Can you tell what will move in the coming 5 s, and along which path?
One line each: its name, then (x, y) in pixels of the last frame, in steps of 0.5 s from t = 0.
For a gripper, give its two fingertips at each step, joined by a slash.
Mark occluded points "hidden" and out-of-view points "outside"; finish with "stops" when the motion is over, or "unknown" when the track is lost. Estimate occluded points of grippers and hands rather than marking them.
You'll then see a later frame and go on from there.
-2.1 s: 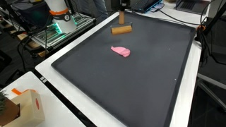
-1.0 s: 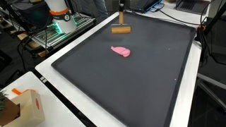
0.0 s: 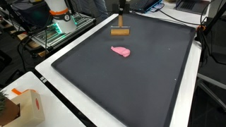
wooden hand roller: (120, 28) (121, 27) (121, 27) (121, 25) (122, 23) (122, 22) (121, 24) (117, 30) (115, 35) (116, 40) (120, 43)
gripper: (121, 16)/(120, 15) (121, 15)/(121, 14) (121, 15)/(121, 12) (121, 13)/(122, 9) (121, 8)/(122, 4) (121, 9)/(122, 5) (122, 12)/(120, 8) (120, 20)/(116, 15) (119, 27)/(113, 23) (120, 32)/(114, 28) (124, 34)/(117, 32)

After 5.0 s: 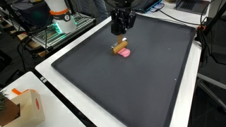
wooden hand roller: (120, 43) (123, 45) (126, 46) (128, 48) (123, 46) (117, 45) (116, 44) (123, 46) (128, 48) (125, 47) (119, 44)
gripper: (124, 34)/(117, 32) (127, 35)/(121, 33) (129, 35)/(123, 33) (131, 36)/(125, 35) (126, 36)/(120, 34) (120, 35)/(114, 32) (121, 35)/(115, 32) (128, 37)/(123, 34) (133, 38)/(128, 35) (129, 38)/(123, 35) (122, 36)/(117, 32)

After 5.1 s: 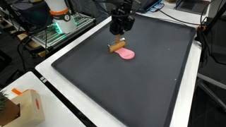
wooden hand roller: (117, 43) (119, 39) (124, 31) (123, 30) (118, 29) (116, 32) (116, 40) (117, 48) (117, 55) (118, 58) (119, 61)
gripper: (122, 35)/(116, 31) (123, 31)/(118, 27) (124, 19)/(122, 14) (122, 17)/(121, 12) (116, 19)/(117, 13) (112, 28)/(114, 18) (111, 42)/(115, 30) (107, 50)/(110, 39) (108, 57)/(111, 46) (110, 61)/(113, 50) (111, 64)/(114, 52)

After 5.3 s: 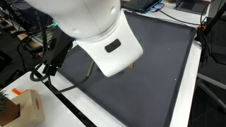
wooden hand roller: (120, 63) (123, 60) (124, 53) (127, 43) (132, 34) (136, 28) (135, 29) (134, 25) (133, 25) stops
gripper: (112, 64)/(115, 53) (115, 62)/(117, 51) (119, 52)/(121, 41) (120, 36)/(122, 26) (129, 19)/(130, 11) (134, 17)/(134, 10) (134, 18)/(134, 11) (137, 11)/(134, 6) (137, 8)/(133, 6) (135, 10)/(132, 9) (135, 10)/(132, 9)

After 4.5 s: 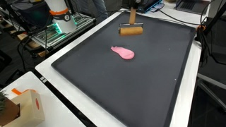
wooden hand roller: (131, 26) (132, 25) (131, 25) (130, 26) (129, 28) (128, 28) (128, 29) (129, 29) (131, 30) (133, 28) (135, 24)
gripper: (135, 10)/(132, 9) (135, 10)/(132, 9) (134, 10)/(132, 11) (132, 11)/(131, 13) (131, 14)/(129, 15) (130, 15)/(129, 16) (130, 15)/(129, 16) (131, 16)/(130, 16) (133, 16)/(132, 15) (134, 15)/(133, 13) (139, 7)/(135, 7)

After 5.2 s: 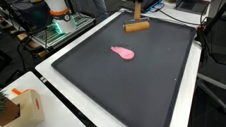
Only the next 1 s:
wooden hand roller: (137, 21) (133, 17) (129, 15)
gripper: (140, 3)/(136, 3) outside outside

